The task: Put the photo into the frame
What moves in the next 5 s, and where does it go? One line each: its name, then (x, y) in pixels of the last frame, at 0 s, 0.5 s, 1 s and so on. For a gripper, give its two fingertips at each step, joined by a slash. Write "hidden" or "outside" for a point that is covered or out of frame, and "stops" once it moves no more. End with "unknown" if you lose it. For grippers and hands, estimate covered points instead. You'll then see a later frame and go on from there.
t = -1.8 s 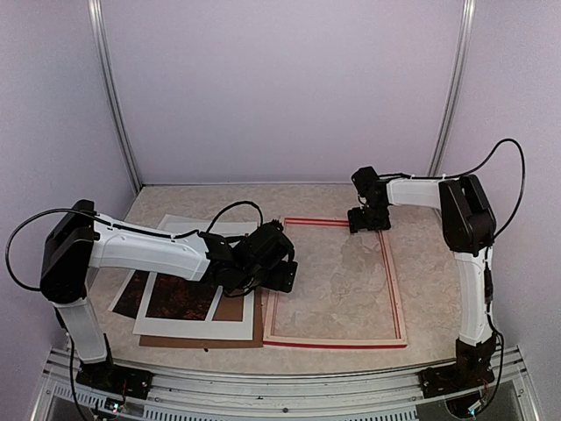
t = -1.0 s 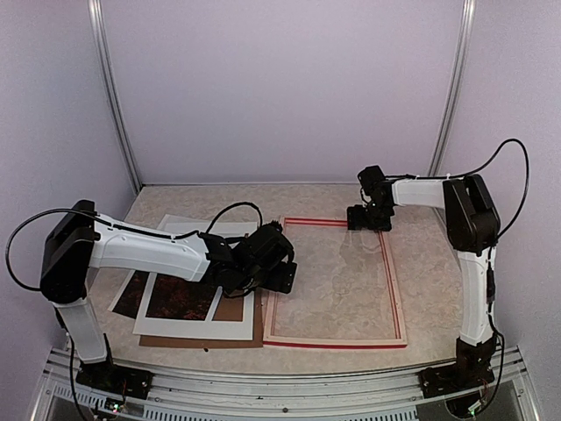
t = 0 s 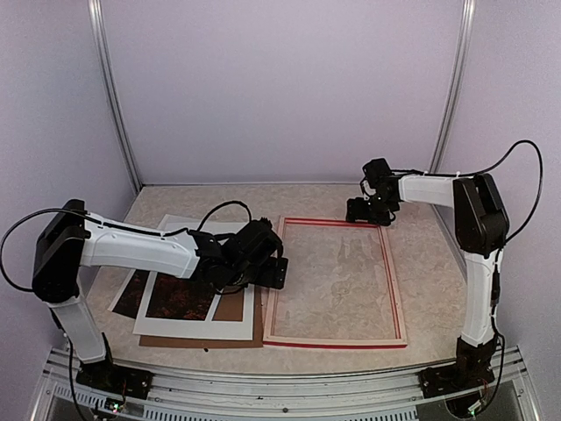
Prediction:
robot's left gripper: (247, 264)/(283, 271) (236, 256)/(271, 259) (229, 257)/(265, 259) (226, 257)/(261, 259) (223, 262)/(258, 264) (220, 265)/(255, 266) (219, 265)/(254, 267) (219, 265)/(254, 267) (219, 266)/(254, 267) (231, 266)/(266, 270) (251, 275)/(286, 283)
robot's right gripper: (347, 219)/(372, 222) (316, 223)/(338, 224) (291, 221)/(310, 224) (278, 221)/(296, 225) (270, 224)/(288, 228) (267, 220)/(284, 225) (281, 221)/(301, 226) (309, 223)/(329, 227) (346, 223)/(366, 228) (357, 232)/(378, 236) (356, 265)/(380, 265)

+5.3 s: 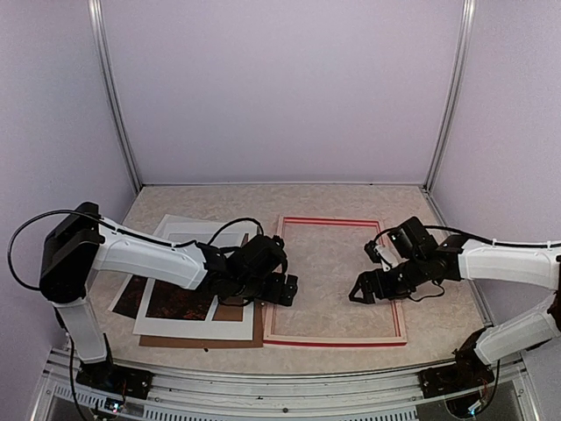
red-edged wooden picture frame: (334, 279) (334, 279) (334, 279) (334, 279) (334, 279) (341, 278) (350, 276) stops
robot's left gripper: (262, 282)/(296, 291) (267, 287)/(301, 297) (257, 287)/(291, 297) (252, 283)/(285, 293) (234, 258)/(268, 259) (202, 246)/(236, 243) (171, 247)/(203, 242) (154, 259)/(184, 250) (137, 263)/(164, 252) (142, 269)/(164, 262) (151, 267)/(165, 262)
robot's right gripper: (351, 297)/(376, 295) (354, 314)/(379, 313) (351, 305)/(378, 305) (364, 289)/(393, 290) (388, 280)/(411, 284) (390, 276)/(404, 278) (404, 261)/(419, 265) (345, 232)/(367, 233) (245, 259)/(266, 256) (240, 275)/(259, 274) (240, 276)/(258, 275)

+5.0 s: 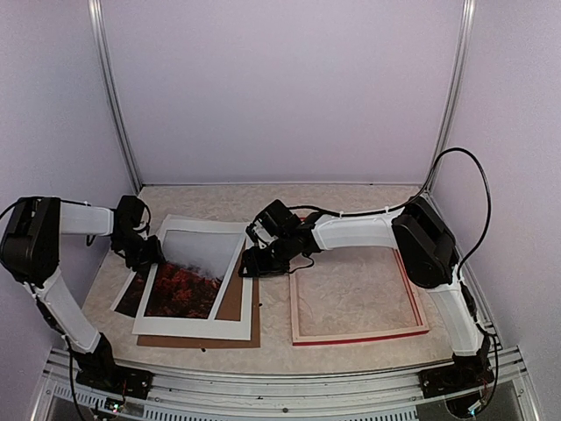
white mat board: (201, 276) (202, 271) (204, 266) (211, 259) (212, 261) (216, 260) (216, 258) (216, 256) (217, 254) (232, 258) (294, 261)
robot's left gripper: (151, 267)/(165, 262) (158, 259)/(169, 254) (157, 255)/(164, 252) (157, 253)/(163, 250) (161, 256)/(167, 253) (163, 252)/(168, 249) (160, 246)/(165, 243) (162, 249)/(167, 246) (162, 249)/(168, 246) (164, 251)/(172, 247) (174, 242)/(195, 235)
robot's right gripper: (240, 276)/(258, 275) (238, 276)/(257, 275) (237, 275)/(257, 274) (245, 269)/(265, 269) (249, 268)/(265, 272) (255, 263)/(275, 265) (258, 251)/(277, 254) (254, 248)/(266, 253) (263, 247)/(267, 249) (268, 245)/(268, 245) (333, 235)/(333, 235)

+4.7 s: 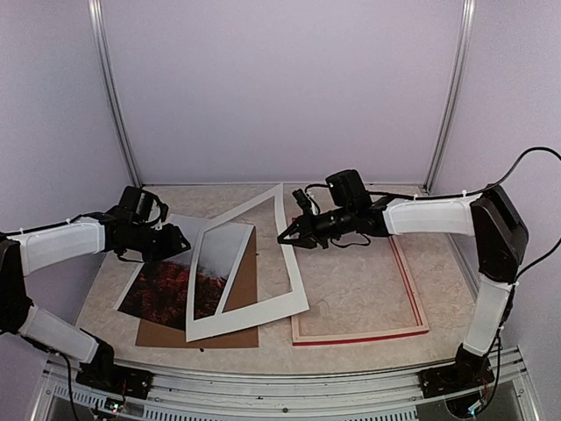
white mat board: (245, 264) (337, 259) (342, 263) (347, 267) (351, 271) stops
robot's left gripper: (174, 251)/(189, 246) (180, 240)/(203, 233) (194, 243)/(218, 239) (196, 243)/(221, 240) (195, 244)/(220, 241) (196, 244)/(221, 241) (196, 244)/(221, 242) (194, 244)/(220, 242) (169, 241)/(197, 236) (137, 251)/(163, 239) (131, 265)/(155, 252)
robot's right gripper: (280, 240)/(280, 240) (379, 244)/(379, 244) (400, 264)/(400, 264) (399, 259)/(399, 259) (398, 260)/(398, 260) (397, 262)/(397, 262) (394, 261)/(403, 263) (399, 259)/(413, 262) (353, 240)/(375, 240) (245, 262)/(267, 261) (223, 281)/(243, 282)

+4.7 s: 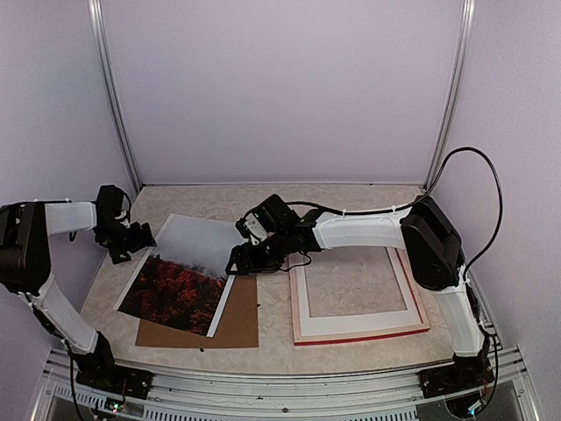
red forest photo: (188, 271) (192, 270) (197, 270) (201, 268) (205, 266) (213, 267) (218, 265) (217, 265) (219, 265) (210, 248) (223, 240)
robot's left gripper: (131, 257)/(156, 244) (133, 267)/(156, 254) (141, 276)/(157, 264) (150, 274)/(161, 264) (154, 273)/(165, 264) (162, 280)/(168, 274) (169, 280)/(172, 277) (170, 270)/(170, 270) (171, 271)/(171, 271) (162, 235)/(162, 235) (183, 215)/(183, 215)
robot's right gripper: (229, 271)/(250, 270) (221, 280)/(240, 282) (223, 278)/(243, 281) (230, 271)/(250, 274) (234, 270)/(253, 273) (245, 267)/(264, 270) (247, 268)/(266, 270) (249, 268)/(268, 269) (250, 268)/(269, 269) (257, 256)/(280, 254) (221, 219)/(248, 214)

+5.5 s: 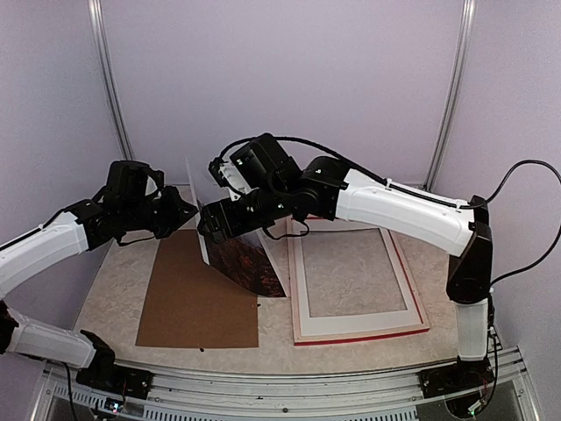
red forest photo: (235, 244) (242, 248) (247, 250) (250, 250) (254, 248) (266, 220) (331, 238) (344, 260) (345, 271) (350, 271) (351, 273)
robot's left gripper: (196, 210)/(196, 210) (206, 214)/(206, 214) (209, 215)/(209, 215) (211, 215)/(211, 215) (209, 213)/(214, 207) (178, 187)/(197, 165) (178, 190)/(200, 170) (188, 198)/(212, 180) (192, 203)/(217, 187) (195, 209)/(224, 194) (196, 212)/(226, 197)
robot's right gripper: (200, 231)/(231, 220) (202, 250)/(231, 237) (203, 251)/(227, 240) (214, 252)/(226, 246) (222, 248)/(222, 248) (277, 212)/(277, 212) (377, 228)/(377, 228) (399, 270)/(399, 270) (403, 284)/(403, 284) (408, 287)/(408, 287) (409, 290)/(409, 290)

